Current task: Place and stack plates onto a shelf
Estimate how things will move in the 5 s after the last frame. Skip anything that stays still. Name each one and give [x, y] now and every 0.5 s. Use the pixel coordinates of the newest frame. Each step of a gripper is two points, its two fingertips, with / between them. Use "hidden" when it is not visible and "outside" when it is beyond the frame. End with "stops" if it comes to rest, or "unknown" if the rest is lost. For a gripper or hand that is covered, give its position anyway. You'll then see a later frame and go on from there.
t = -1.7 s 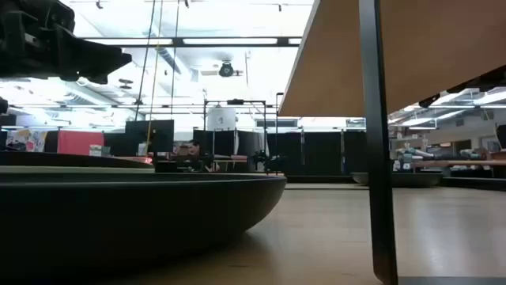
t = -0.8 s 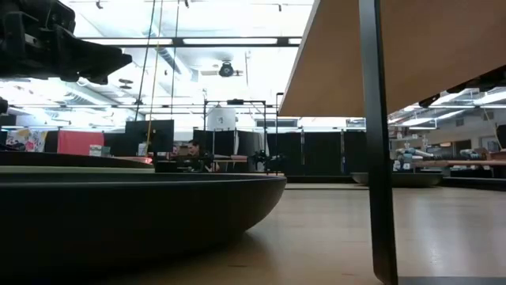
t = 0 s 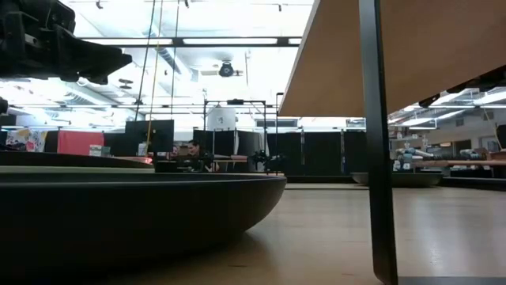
robot's right gripper: [390, 74]/[389, 75] [390, 74]/[389, 75] [389, 62]/[389, 63] [390, 33]/[387, 44] [391, 37]/[396, 54] [392, 45]/[405, 55] [385, 71]/[401, 77] [385, 84]/[401, 88] [419, 119]/[442, 117] [442, 152]/[465, 150] [428, 169]/[449, 170]

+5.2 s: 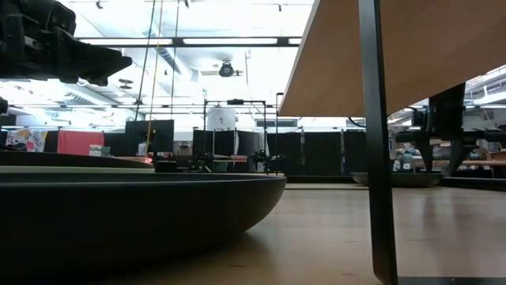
grey plate: [397, 180] [395, 180] [392, 180] [387, 179] [383, 178] [379, 178] [374, 173] [370, 156] [371, 123] hidden hidden
robot's right gripper: [430, 174]/[451, 175] [424, 177]/[445, 179] [427, 177]/[441, 179] [433, 180]/[437, 180] [433, 181]/[435, 181] [427, 177]/[428, 177] [419, 173]/[420, 173] [409, 155]/[409, 155] [403, 127]/[404, 128] [386, 105]/[387, 106] [373, 68]/[373, 69]

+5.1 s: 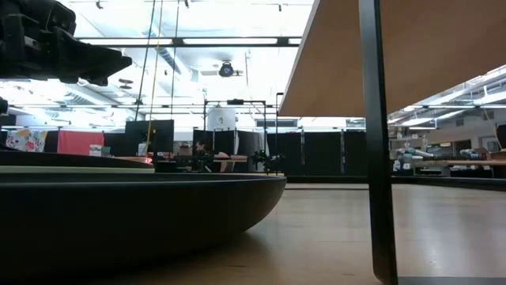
robot's right gripper: [370, 58]/[371, 58] [381, 20]/[381, 21] [369, 14]/[369, 15] outside [441, 2]/[442, 4] [435, 26]/[435, 27] [437, 27]/[437, 29] [440, 44]/[440, 45] [435, 43]/[436, 48] [436, 38]/[438, 52] [448, 30]/[446, 53]

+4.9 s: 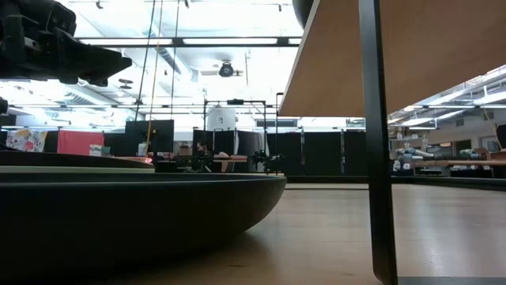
translucent orange plate: [93, 165] [93, 165] [93, 165] [93, 165] [93, 165] [93, 165] [93, 165] [94, 163] [97, 159] [100, 155] [104, 156]
robot's left gripper: [131, 62]/[122, 57] [131, 62]/[122, 57] [131, 60]/[122, 55] [134, 44]/[128, 36] [152, 84]/[150, 79] [148, 126]/[148, 122] [136, 142]/[136, 138] [131, 145]/[130, 141] [122, 166]/[120, 163] stops
robot's right gripper: [447, 30]/[447, 53] [440, 29]/[439, 52] [406, 17]/[406, 37] [387, 20]/[387, 36] [381, 23]/[381, 38] stops

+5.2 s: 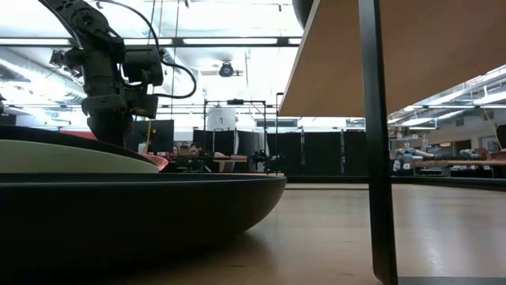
translucent orange plate: [105, 157] [116, 150] [154, 110] [197, 69] [223, 53] [237, 43] [241, 40] [244, 38] [244, 38] [244, 39] [258, 39]
cream plate with dark rim: [39, 158] [36, 171] stops
robot's left gripper: [120, 167]/[120, 167] [129, 144]/[129, 144] [162, 93]/[162, 93] [189, 70]/[189, 70] [207, 56]/[207, 56] [219, 45]/[220, 44] stops
robot's right gripper: [381, 23]/[381, 39] [381, 23]/[381, 39] [381, 23]/[381, 38] [381, 23]/[381, 38] [353, 11]/[356, 26] [328, 7]/[334, 21] [290, 13]/[297, 25] [277, 24]/[284, 36] [279, 26]/[282, 31] stops

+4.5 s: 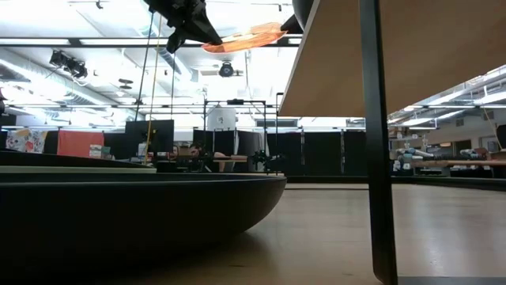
translucent orange plate: [244, 39] [258, 39] [271, 39] [287, 41] [313, 52] hidden hidden hidden hidden hidden hidden
robot's left gripper: [220, 44]/[221, 44] [219, 46]/[222, 41] [218, 47]/[223, 40] [219, 47]/[223, 39] [219, 47]/[223, 39] [219, 47]/[223, 39] [219, 47]/[223, 39] [219, 47]/[223, 39] [219, 47]/[223, 39] [214, 52]/[218, 44] [187, 70]/[189, 64]
robot's right gripper: [281, 29]/[281, 29] [281, 29]/[281, 29] [290, 36]/[290, 36] [317, 41]/[317, 41] [347, 62]/[347, 62] [362, 74]/[362, 74] [365, 80]/[365, 81] [364, 81]/[365, 82] [365, 81]/[368, 84] [367, 83]/[374, 88] [367, 83]/[374, 88]

